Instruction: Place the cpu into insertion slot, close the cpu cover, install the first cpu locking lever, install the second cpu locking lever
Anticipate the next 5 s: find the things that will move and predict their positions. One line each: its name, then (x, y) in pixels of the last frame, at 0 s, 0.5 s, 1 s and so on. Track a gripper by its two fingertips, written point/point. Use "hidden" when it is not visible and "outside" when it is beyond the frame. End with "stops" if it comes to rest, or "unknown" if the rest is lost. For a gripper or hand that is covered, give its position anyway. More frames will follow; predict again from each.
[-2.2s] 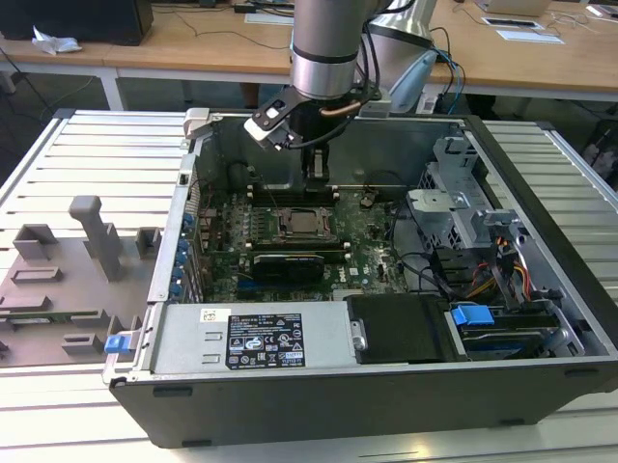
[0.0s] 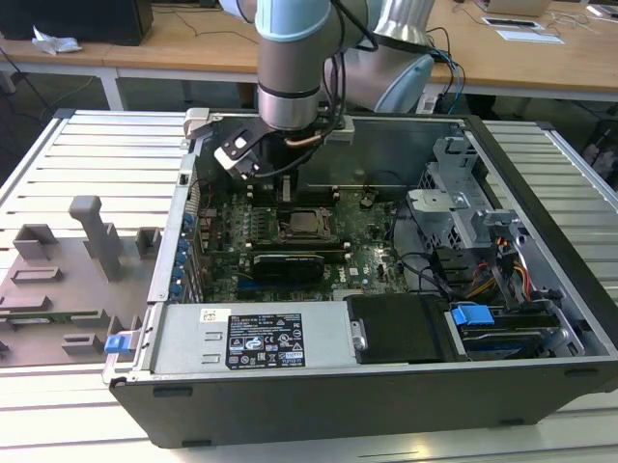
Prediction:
gripper: (284, 219)/(284, 219) (296, 216)/(296, 215) (311, 215)/(310, 215) (311, 211)/(311, 211) (312, 206)/(312, 206) (313, 199)/(313, 199) (313, 193)/(313, 193) (314, 187)/(314, 187) (315, 179)/(315, 179) (315, 173)/(315, 173) (315, 172)/(315, 172)

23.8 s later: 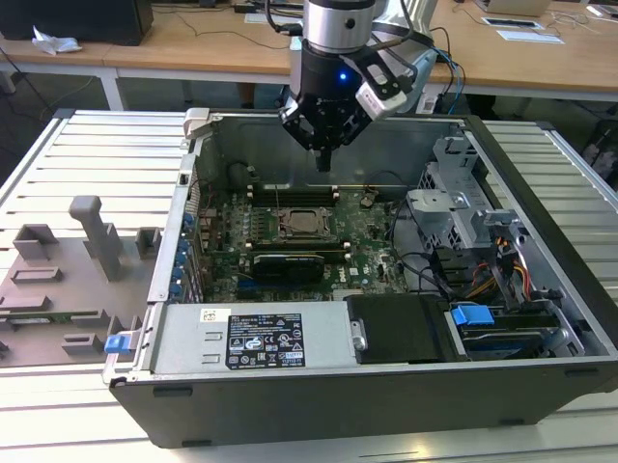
gripper: (323, 169)/(323, 169) (323, 169)/(323, 169) (323, 169)/(322, 169) (315, 170)/(314, 170) (308, 171)/(307, 171) (296, 171)/(296, 171) (283, 171)/(283, 171) (274, 171)/(274, 171) (267, 176)/(267, 176) stops

